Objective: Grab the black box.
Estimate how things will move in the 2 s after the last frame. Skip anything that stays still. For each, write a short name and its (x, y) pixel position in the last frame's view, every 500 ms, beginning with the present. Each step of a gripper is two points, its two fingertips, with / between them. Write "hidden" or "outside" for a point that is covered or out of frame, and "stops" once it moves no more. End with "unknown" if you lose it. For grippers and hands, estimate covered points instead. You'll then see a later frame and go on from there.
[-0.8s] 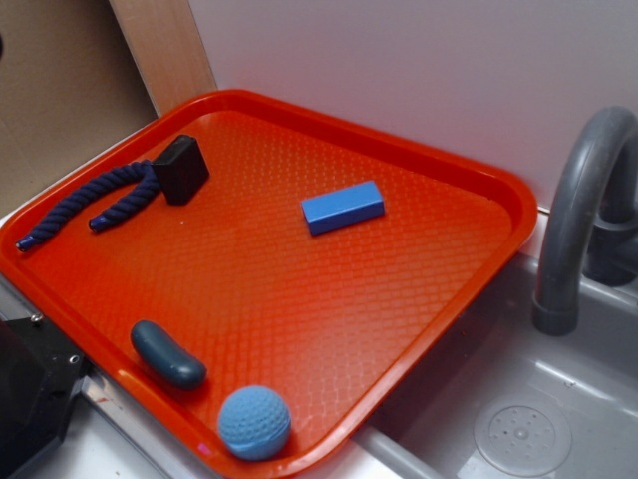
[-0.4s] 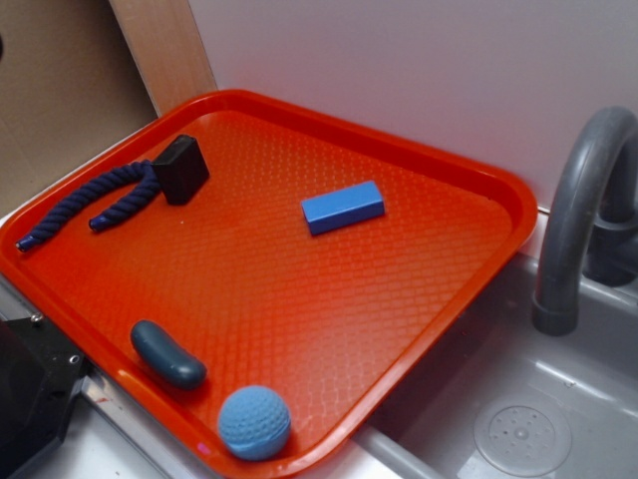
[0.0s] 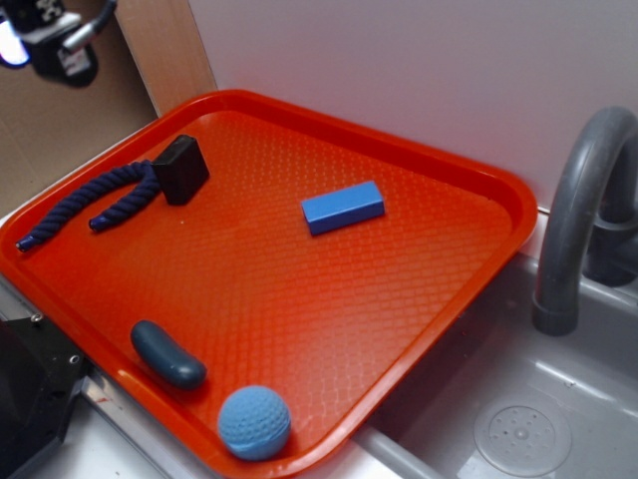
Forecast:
black box: (180, 170) (180, 170) (180, 170) (152, 86) (124, 2)
robot's right gripper: (21, 58)/(73, 72) (113, 91)/(171, 82) (152, 169)/(197, 172) (157, 130)/(192, 136) outside

